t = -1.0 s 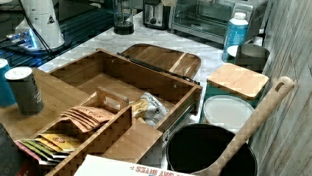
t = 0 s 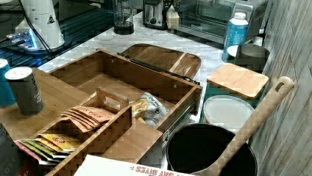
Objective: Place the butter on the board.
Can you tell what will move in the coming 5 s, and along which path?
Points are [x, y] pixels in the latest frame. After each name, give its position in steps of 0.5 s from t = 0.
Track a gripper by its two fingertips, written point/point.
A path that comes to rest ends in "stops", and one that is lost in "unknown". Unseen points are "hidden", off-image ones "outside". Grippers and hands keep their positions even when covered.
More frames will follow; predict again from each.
stick of butter: [172, 17] [159, 32] [146, 46] [147, 45] [147, 46] [143, 48] [140, 49] stops
black robot gripper: [165, 13]/[177, 11] [152, 29]/[164, 27] [139, 45]/[151, 43] [141, 45]/[153, 43] [141, 45]/[155, 44] [137, 46]/[157, 46] [134, 47]/[157, 47] stops

